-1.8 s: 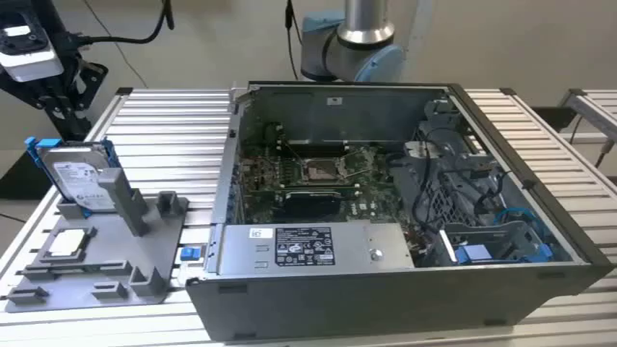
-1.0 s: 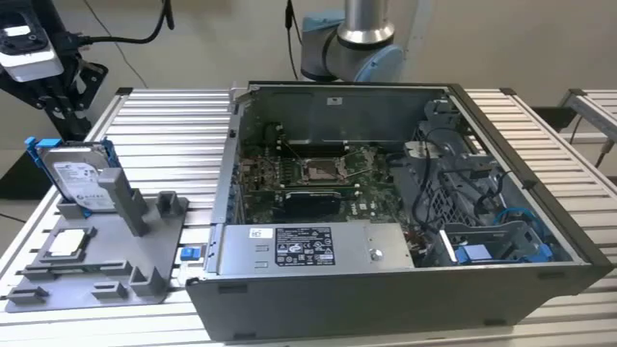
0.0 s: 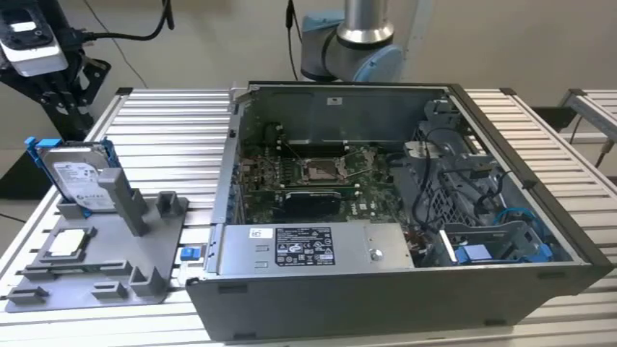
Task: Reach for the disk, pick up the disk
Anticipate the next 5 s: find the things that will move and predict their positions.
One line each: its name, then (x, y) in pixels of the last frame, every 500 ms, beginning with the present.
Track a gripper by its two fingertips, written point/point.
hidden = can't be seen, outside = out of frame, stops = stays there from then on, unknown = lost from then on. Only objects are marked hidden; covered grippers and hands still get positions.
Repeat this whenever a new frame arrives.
gripper: (87, 128)/(87, 128) (80, 125)/(80, 125) (64, 125)/(64, 125) (50, 126)/(50, 126) (44, 129)/(44, 129) stops

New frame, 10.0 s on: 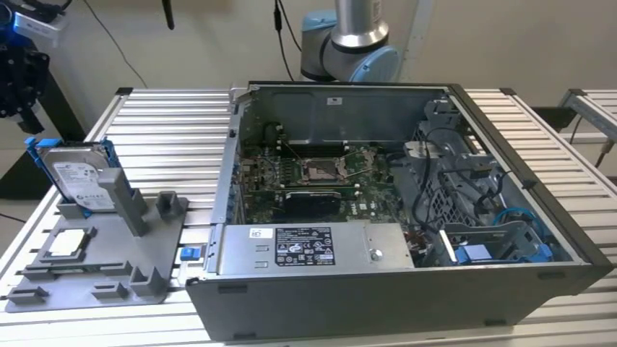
gripper: (35, 133)/(35, 133) (37, 134)/(37, 134) (43, 136)/(43, 136) (47, 135)/(47, 135) (62, 111)/(18, 147) (63, 112)/(20, 148) (68, 115)/(26, 150) (69, 119)/(29, 154) (68, 124)/(32, 159) (69, 128)/(38, 164) (71, 133)/(42, 169)

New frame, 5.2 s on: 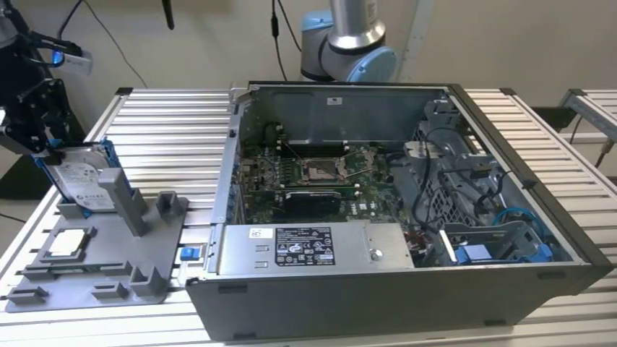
gripper: (72, 134)/(44, 170) (75, 139)/(47, 175) (77, 143)/(51, 179) (80, 147)/(54, 183) (82, 151)/(57, 187) stops

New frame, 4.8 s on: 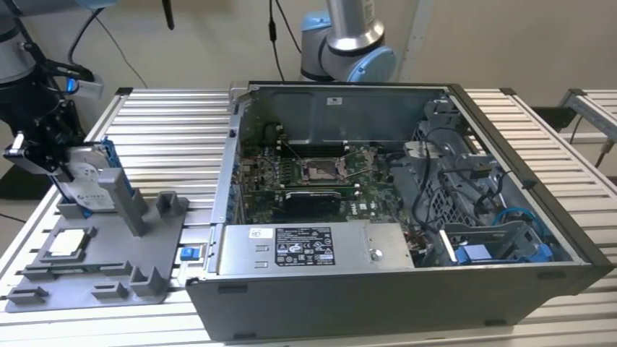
hard disk in blue caddy: (80, 176) (80, 176) (80, 176) (81, 175) (82, 174) (83, 173) (82, 173) (81, 170) (79, 166) (77, 162) (76, 158)
gripper: (83, 151)/(58, 188) (83, 151)/(58, 187) (84, 151)/(60, 187) (76, 174)/(76, 174) (76, 174)/(76, 174) (76, 174)/(76, 174) (76, 174)/(76, 174) (75, 171)/(75, 171) (72, 167)/(72, 167) (68, 162)/(68, 162) (66, 157)/(66, 157)

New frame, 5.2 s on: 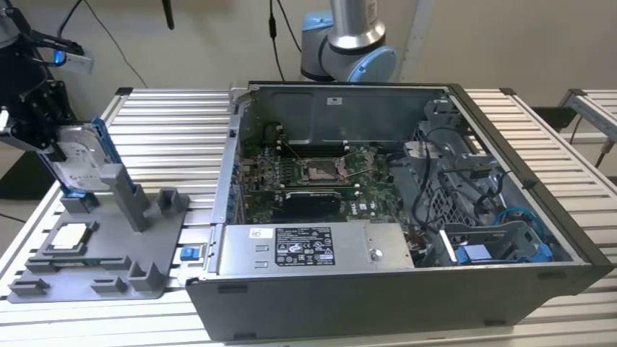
hard disk in blue caddy: (75, 156) (72, 150) (70, 144) (67, 138) (64, 132) (60, 125) (56, 116) (51, 107) (46, 97) (41, 88) (34, 77)
gripper: (64, 155)/(64, 155) (60, 149)/(60, 149) (56, 143)/(56, 143) (52, 137)/(52, 137) (47, 130)/(47, 130) (43, 123)/(43, 123) (38, 115)/(38, 115) (32, 106)/(32, 106) (25, 96)/(25, 96) (18, 86)/(18, 86) (12, 76)/(12, 76)

